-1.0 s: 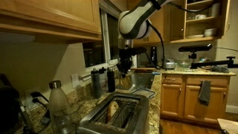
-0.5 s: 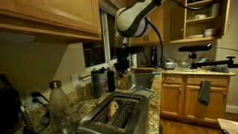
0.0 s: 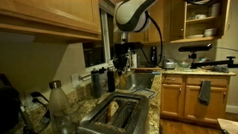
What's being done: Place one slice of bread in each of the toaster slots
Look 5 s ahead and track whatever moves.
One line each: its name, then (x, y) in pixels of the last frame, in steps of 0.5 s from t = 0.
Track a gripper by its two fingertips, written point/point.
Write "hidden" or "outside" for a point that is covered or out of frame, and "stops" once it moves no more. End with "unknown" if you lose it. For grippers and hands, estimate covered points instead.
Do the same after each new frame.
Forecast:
slice of bread: (121, 79) (121, 78) (121, 77) (121, 77) (121, 78) (121, 78) (121, 78) (125, 80) (128, 81) (129, 81) (130, 83)
gripper: (121, 74)/(120, 75) (121, 71)/(121, 72) (121, 72)/(120, 73) (119, 73)/(119, 74) (120, 73)/(120, 74) (120, 73)/(121, 74) (117, 74)/(119, 74) (119, 76)/(121, 77) (125, 75)/(127, 75) (125, 74)/(128, 74) (126, 78)/(128, 77)

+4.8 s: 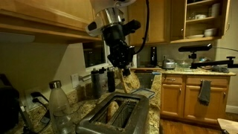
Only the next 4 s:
slice of bread: (130, 81) (131, 87) (130, 92) (128, 93) (127, 95) (125, 97) (122, 99) (123, 106) (125, 118)
gripper: (125, 76)/(128, 75) (126, 81)/(129, 81) (125, 86)/(128, 85) (125, 88)/(128, 87) (124, 90)/(127, 90) (120, 90)/(123, 90) (118, 94)/(121, 94) (116, 95)/(121, 94) (110, 91)/(123, 90)

